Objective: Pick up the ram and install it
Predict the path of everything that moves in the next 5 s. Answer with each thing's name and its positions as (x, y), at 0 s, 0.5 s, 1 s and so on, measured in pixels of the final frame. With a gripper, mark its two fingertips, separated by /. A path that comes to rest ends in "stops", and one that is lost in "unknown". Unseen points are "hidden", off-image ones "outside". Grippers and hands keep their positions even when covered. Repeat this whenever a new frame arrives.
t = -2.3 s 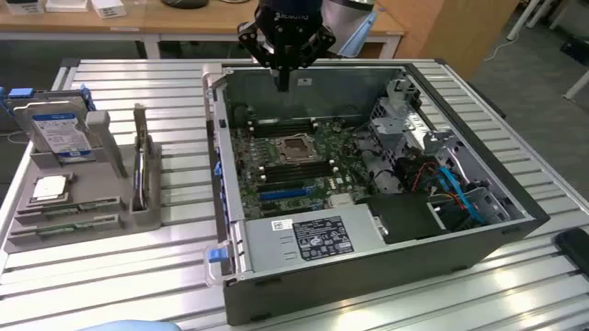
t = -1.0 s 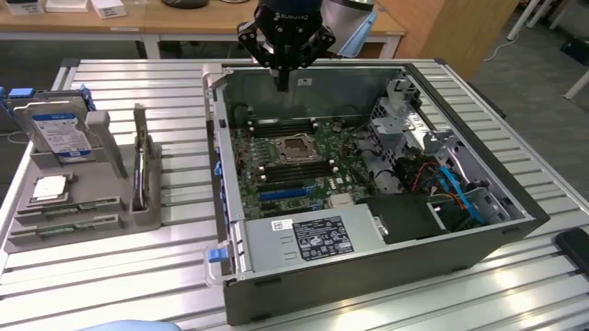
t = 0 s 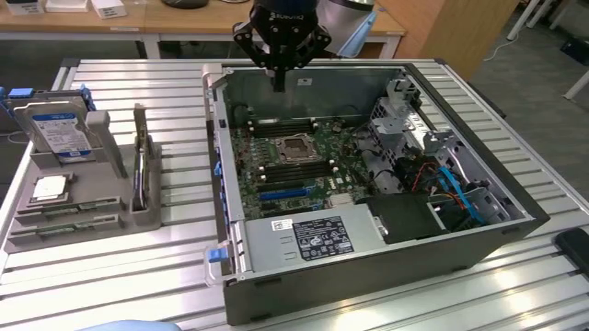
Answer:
gripper: (275, 88)/(274, 88) (264, 89)/(264, 89) (251, 90)/(251, 90) (238, 92)/(238, 92) (224, 93)/(224, 93) (210, 94)/(210, 94) (197, 95)/(197, 95) (184, 96)/(184, 96) (171, 97)/(171, 97) (159, 98)/(159, 98) (147, 99)/(147, 99)

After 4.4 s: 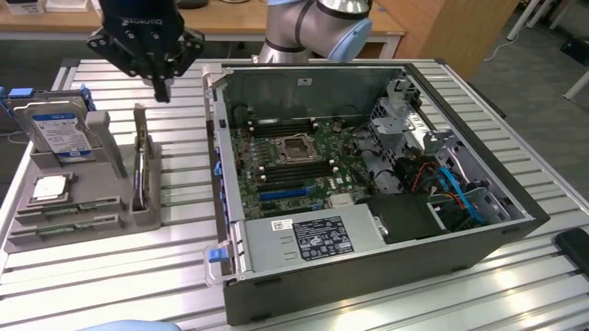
gripper: (162, 98)/(162, 98) (150, 99)/(149, 99) (137, 100)/(137, 100) (126, 100)/(126, 100) (114, 101)/(114, 101) (103, 101)/(103, 101) (92, 101)/(92, 101) (81, 102)/(81, 102) (71, 102)/(71, 102) (60, 103)/(60, 103) (50, 103)/(50, 103)

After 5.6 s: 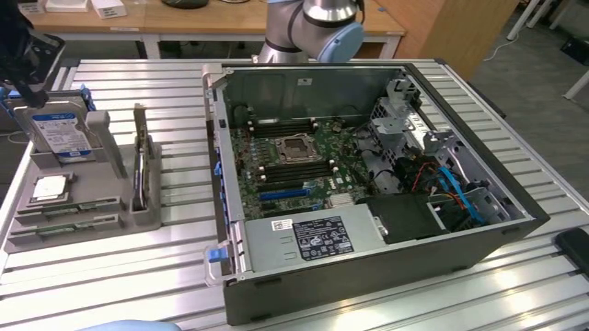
gripper: (36, 104)/(36, 104) (30, 104)/(30, 104) (30, 104)/(30, 104) (30, 104)/(30, 104) (31, 106)/(31, 106) (34, 112)/(34, 112) (37, 117)/(37, 117) (39, 122)/(39, 122) (42, 127)/(41, 127) (43, 132)/(43, 132) (44, 137)/(44, 137)

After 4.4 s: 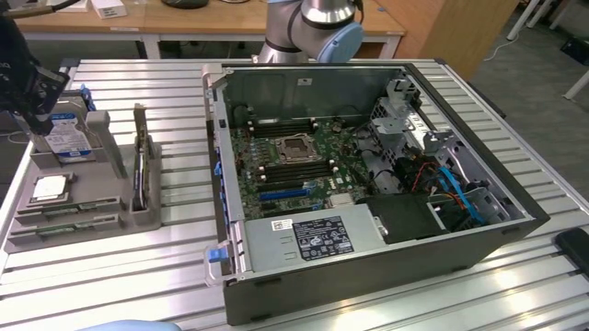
gripper: (43, 131)/(43, 131) (44, 136)/(44, 136) (45, 139)/(45, 139) (45, 139)/(45, 139) (45, 139)/(45, 139) (50, 139)/(40, 139) (50, 141)/(40, 141) (51, 146)/(40, 146) (52, 151)/(41, 151) (52, 157)/(42, 157) (53, 163)/(43, 163)

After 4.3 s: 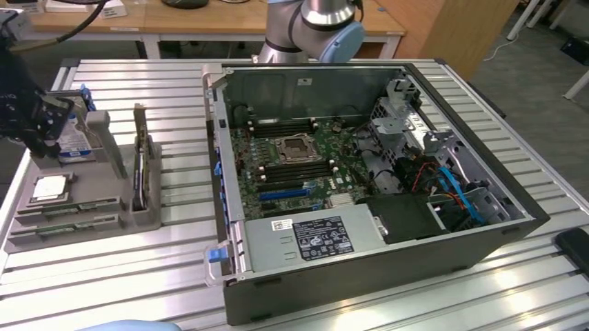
gripper: (52, 155)/(42, 155) (53, 160)/(43, 160) (53, 166)/(43, 166) (54, 168)/(43, 168) stops

